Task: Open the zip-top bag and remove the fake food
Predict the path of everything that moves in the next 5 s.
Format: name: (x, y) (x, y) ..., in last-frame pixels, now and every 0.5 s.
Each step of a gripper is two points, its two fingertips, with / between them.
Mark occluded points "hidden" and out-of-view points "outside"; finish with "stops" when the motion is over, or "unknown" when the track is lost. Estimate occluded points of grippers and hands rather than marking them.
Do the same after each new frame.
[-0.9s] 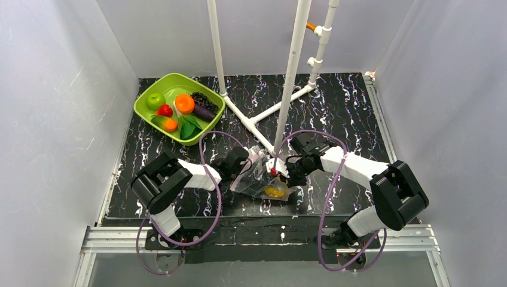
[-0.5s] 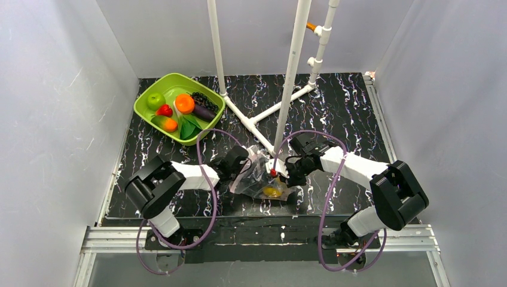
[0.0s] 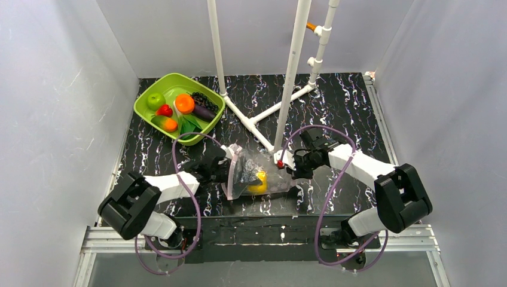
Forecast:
clear zip-top bag: (256, 174) (261, 171) (272, 173) (287, 175) (303, 171) (307, 170) (306, 171) (305, 171) (302, 171) (299, 174) (307, 159)
yellow fake fruit: (257, 182) (249, 177) (241, 180) (232, 176) (191, 133) (172, 115) (171, 113) stops
robot's left gripper: (253, 188)/(262, 182) (244, 182)/(252, 176) (239, 186)/(246, 181) (224, 177)/(234, 173) (185, 134)/(197, 125) (165, 118)/(177, 109) (160, 117)/(178, 102) (197, 133)/(212, 122) (205, 158)/(221, 154) (204, 160)/(220, 157) (205, 167)/(220, 164)
robot's right gripper: (293, 178)/(293, 178) (298, 175)/(298, 175) (310, 174)/(310, 174) (328, 168)/(328, 168) (344, 167)/(344, 167) (347, 162)/(349, 161) (351, 156)/(361, 146) (339, 164)/(350, 143) (323, 175)/(327, 161) (310, 171)/(312, 166) (325, 156)/(328, 153)

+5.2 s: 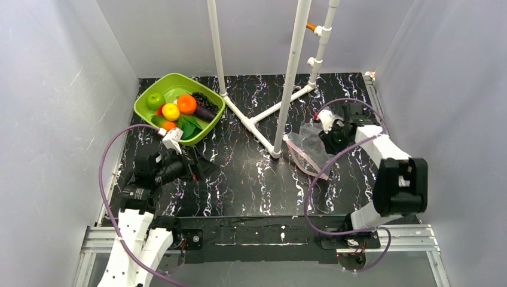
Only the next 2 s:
clear zip-top bag: (311, 151) (314, 147) (317, 143) stops
robot's left gripper: (204, 167)/(220, 165) (190, 154)/(210, 151) (183, 154)/(205, 151) stops
robot's right gripper: (327, 151)/(330, 148) (336, 143)/(355, 129) (337, 131)/(357, 125) stops

